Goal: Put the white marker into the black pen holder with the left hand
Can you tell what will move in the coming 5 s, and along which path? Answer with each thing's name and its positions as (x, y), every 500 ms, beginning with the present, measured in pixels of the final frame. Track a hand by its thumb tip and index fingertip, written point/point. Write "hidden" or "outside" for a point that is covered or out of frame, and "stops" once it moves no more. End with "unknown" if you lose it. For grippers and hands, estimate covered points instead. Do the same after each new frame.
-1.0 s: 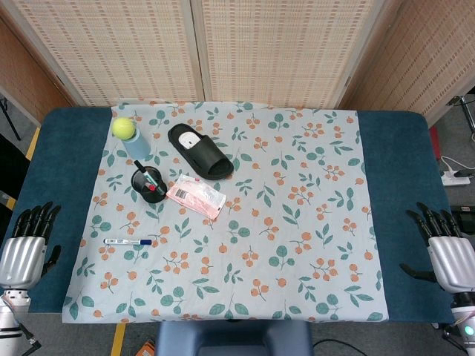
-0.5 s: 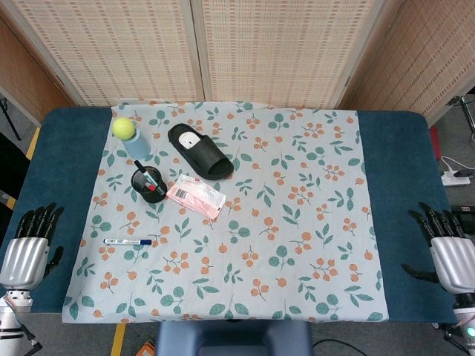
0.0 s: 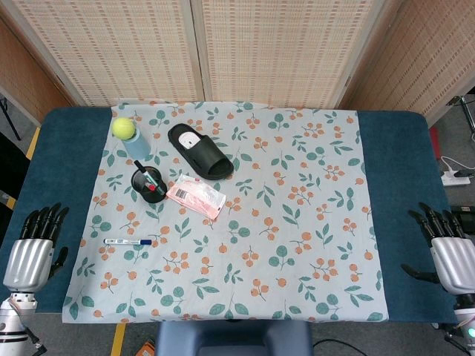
white marker with blue cap: (128, 242) (128, 242) (128, 242) (128, 242) (128, 242) (127, 242) (127, 242) (127, 242) (126, 243) (123, 229) (114, 193)
left robot hand: (65, 248)/(68, 208) (126, 268)/(138, 230) (142, 259)/(154, 234) (140, 249)/(148, 229) (143, 245)/(147, 233) (145, 244)/(147, 235) (144, 244)/(146, 234) (144, 244)/(146, 235) (144, 244)/(146, 235) (139, 232)/(141, 223) (122, 196)/(126, 187)
right robot hand: (402, 265)/(409, 211) (402, 266)/(410, 211) (403, 266)/(410, 211) (404, 264)/(412, 210) (406, 264)/(414, 209) (405, 263)/(413, 210) (405, 263)/(413, 210) (406, 263)/(413, 211) (407, 263)/(414, 210) (408, 263)/(416, 210) (410, 263)/(418, 209)

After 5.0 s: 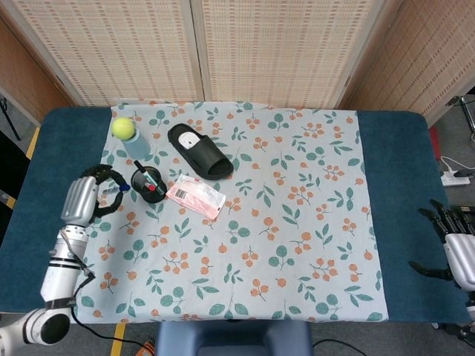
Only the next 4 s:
white marker with blue cap: (114, 191) (130, 167) (141, 171) (144, 174) (142, 178) (142, 184) stops
left robot hand: (121, 194)/(125, 185) (128, 169)/(131, 158) (139, 170)/(141, 159) (141, 171)/(143, 160) (139, 174)/(141, 156) (127, 187)/(130, 142) (94, 205)/(102, 166) (47, 241)/(50, 202) (35, 249)/(36, 210)
right robot hand: (410, 263)/(419, 209) (411, 260)/(420, 208) (411, 260)/(420, 208) (410, 259)/(419, 208) (410, 260)/(419, 208) (408, 261)/(417, 209) (403, 265)/(410, 212) (401, 267)/(407, 215) (400, 267)/(406, 215)

